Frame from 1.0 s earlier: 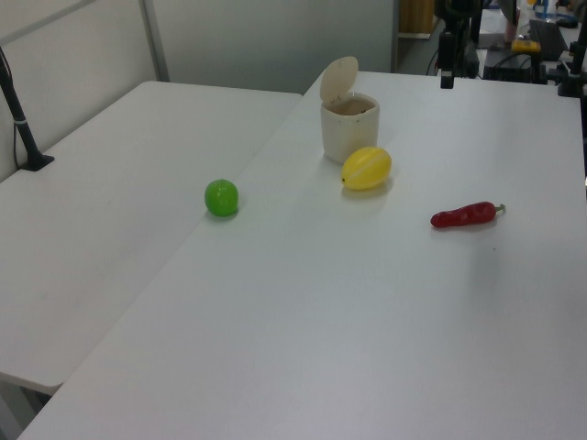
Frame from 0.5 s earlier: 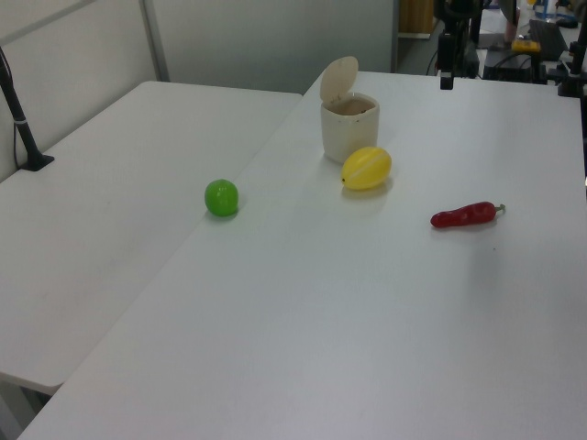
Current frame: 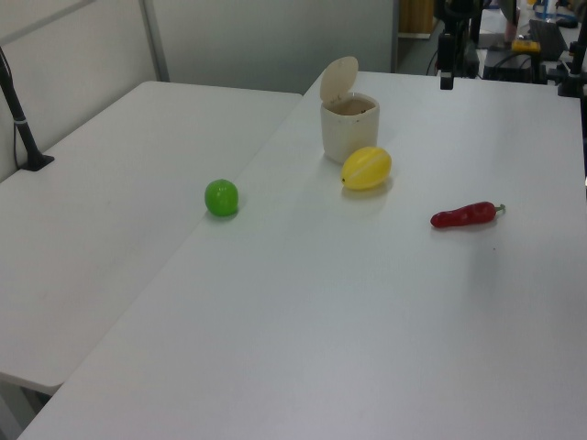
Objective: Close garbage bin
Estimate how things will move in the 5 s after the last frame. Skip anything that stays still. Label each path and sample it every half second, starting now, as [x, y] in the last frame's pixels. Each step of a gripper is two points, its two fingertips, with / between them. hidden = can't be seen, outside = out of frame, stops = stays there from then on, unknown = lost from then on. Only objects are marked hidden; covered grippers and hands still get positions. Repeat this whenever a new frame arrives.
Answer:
white bin lid: [339, 80] [339, 80] [339, 80] [339, 80] [339, 80] [339, 80] [339, 80] [339, 80] [341, 81] [345, 86] [348, 94]
gripper: [457, 69]/[447, 88] [453, 81]/[449, 89] [449, 85]/[449, 85] [418, 67]/[417, 67] [383, 56]/[383, 56] [362, 40]/[362, 40] [353, 32]/[353, 32] [347, 47]/[346, 47] [343, 57]/[343, 57] [351, 72]/[351, 72] [354, 86]/[354, 86]

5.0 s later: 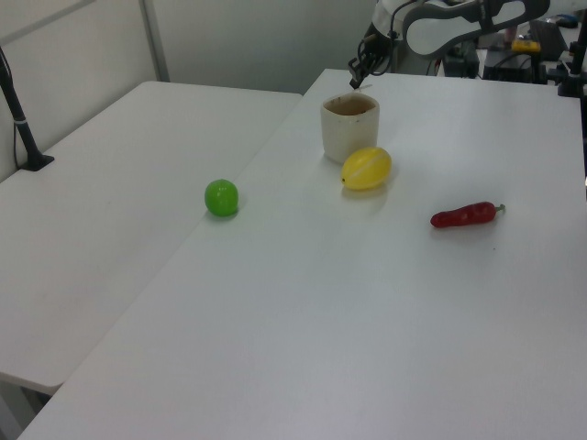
gripper: [354, 86]/[354, 86] [358, 97]/[358, 97] [359, 102]/[359, 102] [360, 106]/[360, 106] [360, 107]/[360, 107] [360, 107]/[360, 107] [360, 107]/[360, 107] [357, 95]/[357, 95] [383, 82]/[383, 82] [414, 88]/[414, 89] [446, 67]/[443, 74]

